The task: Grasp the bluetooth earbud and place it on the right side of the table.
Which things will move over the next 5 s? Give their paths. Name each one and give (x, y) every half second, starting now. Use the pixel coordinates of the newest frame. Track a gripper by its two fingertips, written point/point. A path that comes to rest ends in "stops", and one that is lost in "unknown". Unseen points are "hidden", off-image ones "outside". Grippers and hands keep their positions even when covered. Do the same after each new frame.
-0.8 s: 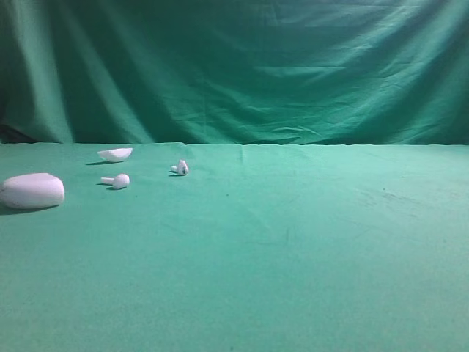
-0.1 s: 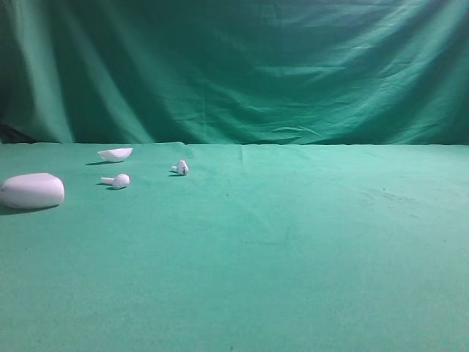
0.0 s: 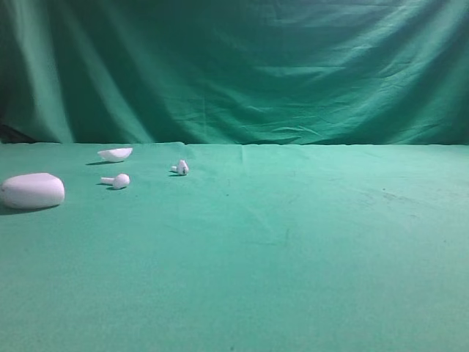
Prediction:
white bluetooth earbud: (181, 168) (181, 168) (181, 168) (181, 168) (181, 168) (181, 168) (184, 155) (188, 142) hidden hidden hidden
black robot gripper: outside outside outside outside (305, 32)/(320, 35) (188, 117)/(216, 116) (183, 130)/(204, 130) (183, 141)/(198, 140) outside outside outside

